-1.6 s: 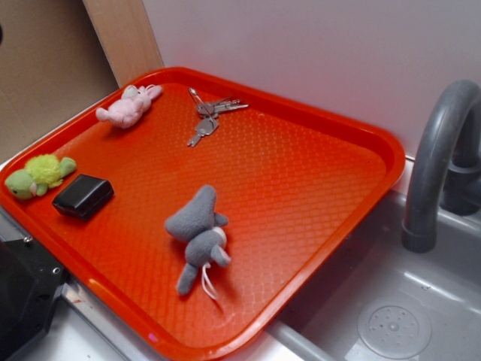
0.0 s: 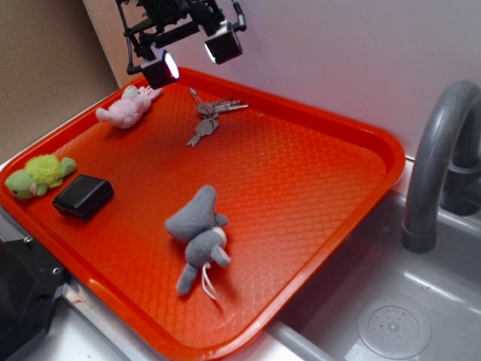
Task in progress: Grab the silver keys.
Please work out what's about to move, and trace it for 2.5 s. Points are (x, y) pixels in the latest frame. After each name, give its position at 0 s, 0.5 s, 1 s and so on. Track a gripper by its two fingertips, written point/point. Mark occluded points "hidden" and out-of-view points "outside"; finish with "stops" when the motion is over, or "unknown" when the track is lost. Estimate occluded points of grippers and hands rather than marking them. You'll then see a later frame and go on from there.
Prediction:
silver keys: (211, 115) (211, 115) (211, 115) (211, 115) (210, 115) (189, 121)
robot's right gripper: (181, 82)/(231, 62) (165, 87)/(215, 73) (167, 100)/(215, 87) (172, 107)/(218, 95) (188, 105)/(208, 99) (162, 75)/(175, 74)

